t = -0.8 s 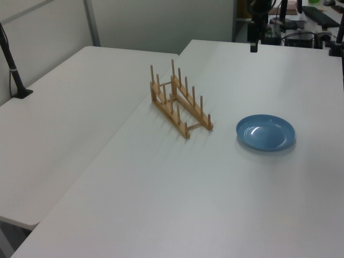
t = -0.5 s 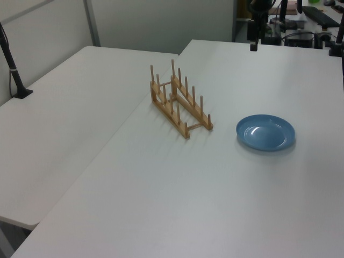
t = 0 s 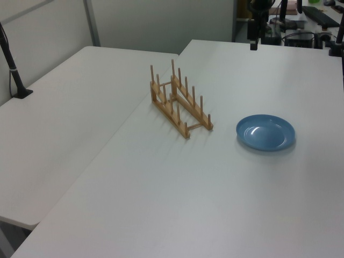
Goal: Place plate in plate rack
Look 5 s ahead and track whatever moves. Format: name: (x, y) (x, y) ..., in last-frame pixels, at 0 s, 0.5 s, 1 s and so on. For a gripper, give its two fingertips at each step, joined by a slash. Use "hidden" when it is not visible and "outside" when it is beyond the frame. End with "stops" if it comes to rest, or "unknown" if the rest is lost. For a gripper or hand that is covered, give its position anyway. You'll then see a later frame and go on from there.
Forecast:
blue plate: (266, 133) (266, 133) (266, 133) (266, 133) (266, 133) (266, 133) (266, 133) (256, 124) (244, 111) (219, 86) (184, 61)
gripper: (261, 39)/(254, 50) (261, 39)/(254, 50) (260, 40)/(254, 51) (255, 61)/(258, 71) (253, 89)/(257, 98) (254, 106)/(258, 113) (255, 115)/(258, 120) (254, 115)/(255, 116) (239, 92)/(239, 92) (222, 65)/(222, 65) (194, 36)/(193, 37)

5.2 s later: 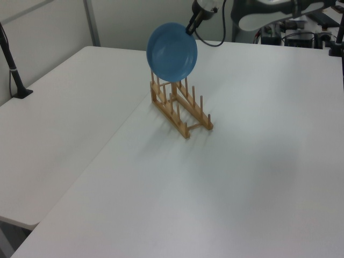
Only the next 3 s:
blue plate: (172, 52) (174, 60) (178, 72) (182, 80) stops
gripper: (189, 32)/(189, 33) (190, 38)/(190, 39) (192, 50)/(192, 51) (196, 44)/(188, 59) (198, 42)/(183, 57) (223, 48)/(210, 61) (256, 38)/(249, 49)

